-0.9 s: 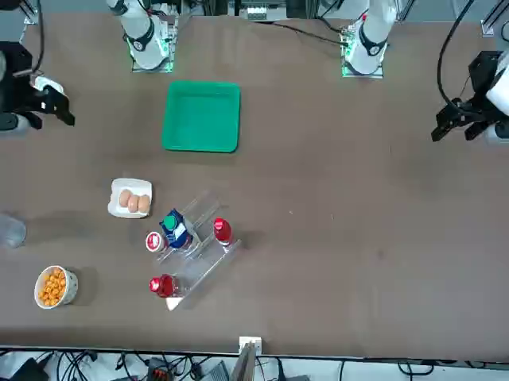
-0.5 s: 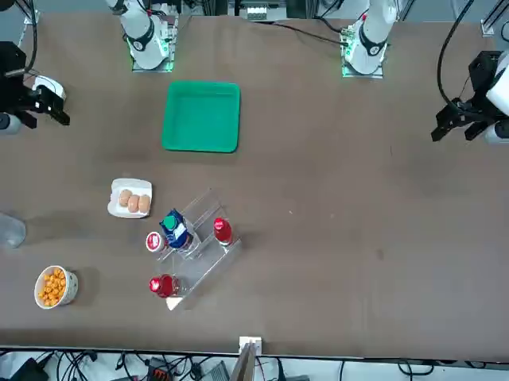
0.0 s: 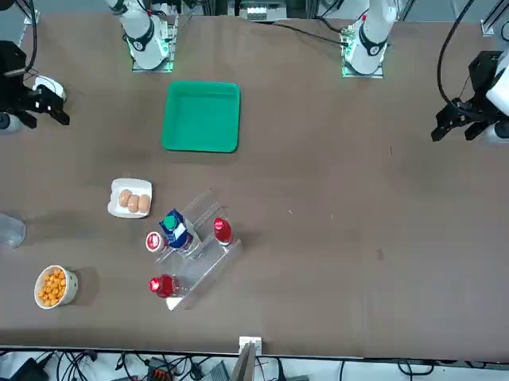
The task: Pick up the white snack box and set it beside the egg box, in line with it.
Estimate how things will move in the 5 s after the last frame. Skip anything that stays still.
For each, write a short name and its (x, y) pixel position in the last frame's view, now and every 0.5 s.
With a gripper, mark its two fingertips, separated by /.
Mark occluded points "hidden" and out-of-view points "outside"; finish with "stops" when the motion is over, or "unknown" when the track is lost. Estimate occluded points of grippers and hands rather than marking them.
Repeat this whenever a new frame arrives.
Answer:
white snack box: (47, 94) (47, 94) (47, 94) (47, 94) (47, 94) (47, 94) (47, 93) (45, 93) (34, 96) (33, 144) (67, 183)
left gripper: (68, 124)/(35, 127) (50, 95)/(13, 102) (47, 88)/(7, 92) (59, 101)/(17, 97) (66, 106)/(29, 98) (68, 108)/(30, 99) (67, 107)/(31, 99) (63, 102)/(30, 95) (49, 102)/(19, 94) (54, 149)/(19, 144) (86, 186)/(52, 188)

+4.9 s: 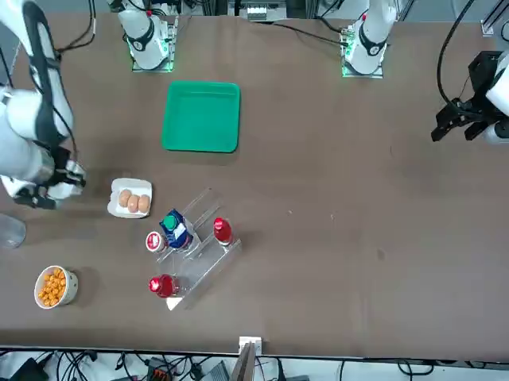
white snack box: (65, 181) (72, 190) (75, 194) (77, 195) stops
left gripper: (84, 183)/(51, 185) (91, 192)/(57, 195) (94, 195)/(60, 198) (97, 199)/(61, 200) (100, 202)/(61, 201) (94, 198)/(53, 199) (83, 173)/(47, 169) (75, 133)/(42, 133) (94, 133)/(62, 136) (92, 126)/(60, 128) (87, 126)/(55, 126)

